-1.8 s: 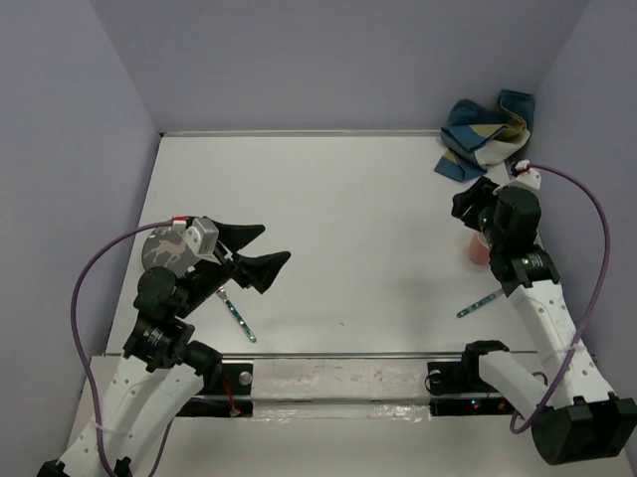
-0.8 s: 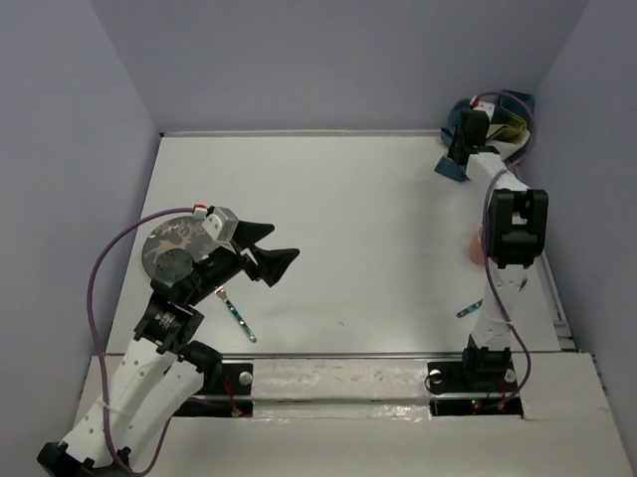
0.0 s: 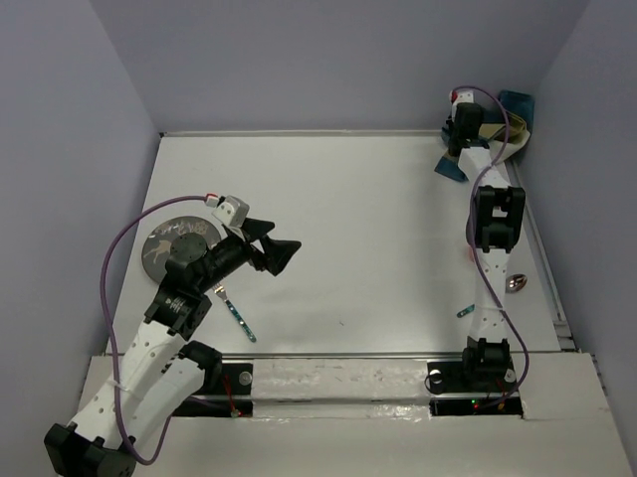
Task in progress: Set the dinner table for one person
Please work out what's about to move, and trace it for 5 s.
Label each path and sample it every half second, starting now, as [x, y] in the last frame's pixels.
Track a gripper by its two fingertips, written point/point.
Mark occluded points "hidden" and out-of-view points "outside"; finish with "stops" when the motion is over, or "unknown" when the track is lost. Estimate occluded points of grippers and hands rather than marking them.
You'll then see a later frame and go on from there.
blue, tan and white placemat: [487, 135] [488, 135] [376, 121] [317, 202] [320, 238] [328, 240] stops
robot's left gripper: [274, 224]/[299, 242] [272, 222]/[297, 239] [245, 214]/[276, 223] [235, 215]/[263, 210] [254, 243]/[274, 234] [241, 262]/[262, 252] [243, 259]/[262, 251] [244, 255]/[259, 248] [256, 240]/[256, 240] [267, 226]/[267, 226] [274, 190]/[279, 188]
robot's right gripper: [465, 139]/[472, 138] [465, 135]/[465, 135] [389, 42]/[389, 42] [404, 204]/[404, 204] [392, 254]/[393, 254] [396, 249]/[420, 249] [396, 256]/[416, 258] [392, 254]/[406, 257] [393, 262]/[394, 263] [397, 274]/[405, 276] [399, 258]/[413, 262]

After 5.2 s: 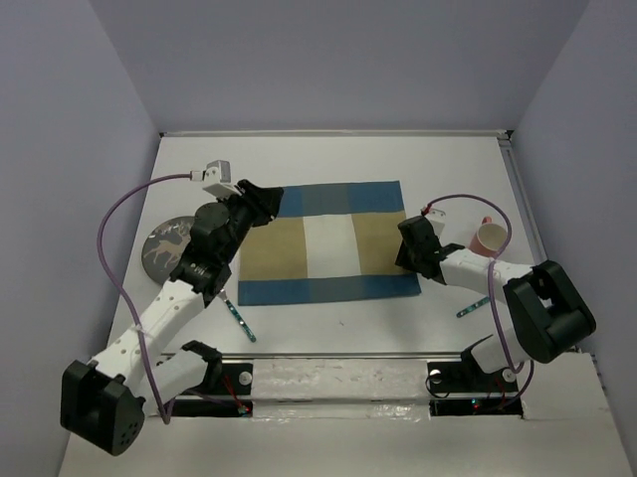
blue, tan and white placemat: [327, 243] [332, 244] [336, 245] [339, 246] stops
grey reindeer plate: [180, 250] [180, 250] [180, 250] [180, 250] [180, 250] [180, 250] [180, 250] [180, 250] [179, 248] [176, 244] [206, 239]
robot's left gripper: [271, 190]/[280, 188] [250, 200]/[274, 204] [248, 206]/[274, 212] [250, 206]/[278, 214] [219, 199]/[253, 203] [200, 198]/[235, 198] [205, 200]/[240, 200] [205, 201]/[240, 203] [202, 203]/[237, 205] [199, 204]/[234, 206] [187, 207]/[222, 210]
robot's right gripper: [403, 258]/[414, 261] [406, 259]/[420, 263] [417, 260]/[417, 260] [410, 252]/[436, 262] [327, 233]/[351, 236] [231, 229]/[251, 232] [216, 237]/[231, 242] [209, 244]/[218, 249] [209, 249]/[211, 250] [209, 246]/[209, 246] [226, 233]/[226, 233]

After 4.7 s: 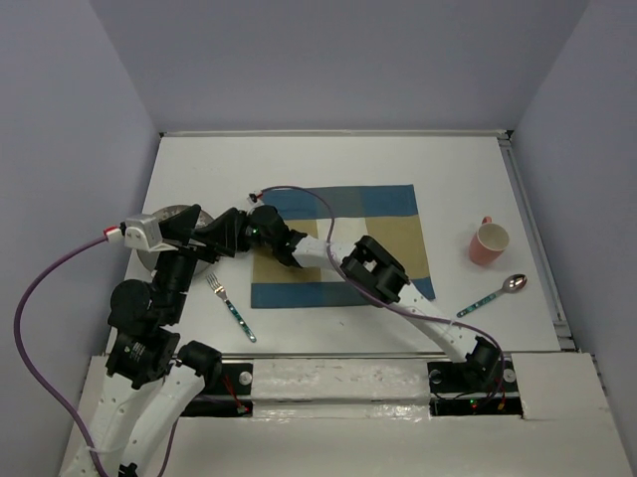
grey reindeer plate: [176, 241] [232, 237] [288, 234] [324, 234] [320, 242] stops
pink mug: [489, 242] [489, 242] [489, 242] [489, 242] [489, 242] [489, 242] [489, 242] [489, 242] [489, 242] [487, 242] [482, 225]
robot's left gripper: [199, 204]/[233, 207] [186, 208]/[221, 209] [194, 208]/[228, 210] [200, 208]/[234, 211] [201, 208]/[236, 210] [202, 208]/[236, 211] [203, 208]/[237, 211] [203, 208]/[237, 212] [208, 210]/[241, 216] stops
robot's right gripper: [210, 241]/[210, 241] [252, 217]/[252, 217] [343, 236]/[343, 236] [352, 236]/[352, 236] [347, 243]/[347, 243] [346, 243]/[348, 245] [347, 235]/[361, 245] [409, 201]/[426, 208] [479, 212]/[496, 221] [472, 222]/[484, 228] [480, 220]/[480, 220]

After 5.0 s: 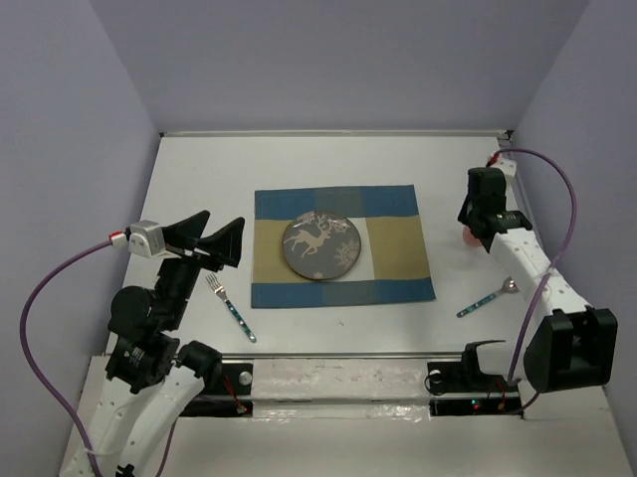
pink mug: [482, 225] [435, 206] [395, 192] stops
teal-handled fork: [231, 307] [231, 307] [231, 307] [231, 307] [231, 307] [231, 307] [231, 307] hidden [249, 257] [263, 240] [265, 249]
robot's left gripper: [208, 210]/[241, 216] [208, 210]/[242, 216] [209, 210]/[242, 216] [210, 210]/[243, 216] [192, 210]/[227, 209] [171, 211]/[207, 203] [166, 213]/[202, 207] [164, 214]/[200, 209] [169, 214]/[204, 211] [176, 214]/[210, 213] [177, 213]/[211, 213]
robot's right gripper: [473, 213]/[473, 213] [398, 182]/[398, 182] [385, 183]/[385, 183] [380, 185]/[392, 182] [322, 196]/[342, 189] [241, 297]/[253, 284] [226, 316]/[236, 304] [231, 307]/[231, 307] [249, 243]/[249, 243] [266, 242]/[266, 242] [271, 245]/[271, 245]

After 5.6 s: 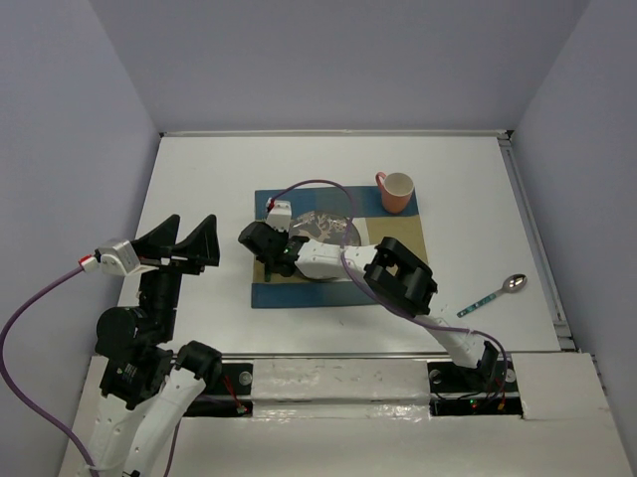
teal-handled spoon: [494, 295] [494, 295] [494, 295] [494, 295] [494, 295] [492, 292] [480, 268] [422, 250] [378, 247] [373, 244] [374, 241]
robot's left gripper: [177, 213]/[212, 213] [178, 214]/[212, 213] [183, 214]/[217, 216] [213, 228]/[244, 241] [199, 240]/[227, 257] [198, 241]/[226, 257] [197, 241]/[225, 257] [210, 228]/[244, 235] [214, 220]/[249, 222] stops
robot's right gripper: [265, 246]/[269, 246] [264, 246]/[272, 247] [299, 226]/[308, 228] [453, 255]/[465, 267] [481, 286]/[489, 300] [481, 291]/[486, 302] [484, 282]/[485, 284] [408, 246]/[411, 247] [378, 255]/[381, 255] [372, 248]/[375, 248] [375, 244]/[378, 244]

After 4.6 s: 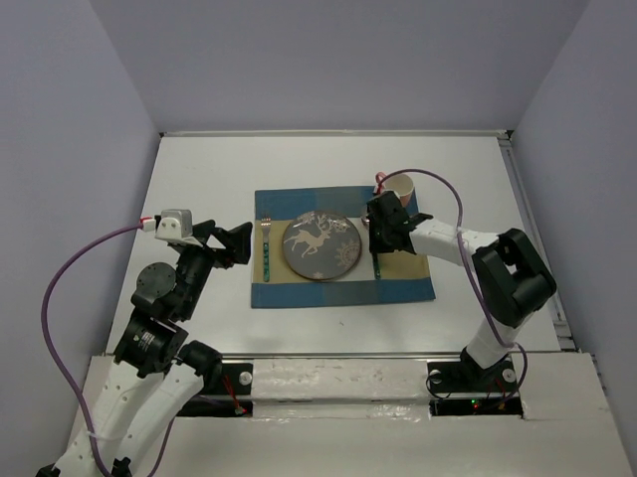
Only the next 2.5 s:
robot's right gripper: [373, 247]/[375, 247] [376, 244]/[378, 244] [374, 241]/[380, 241] [374, 242]/[380, 242] [365, 225]/[393, 225] [416, 218]/[445, 212]

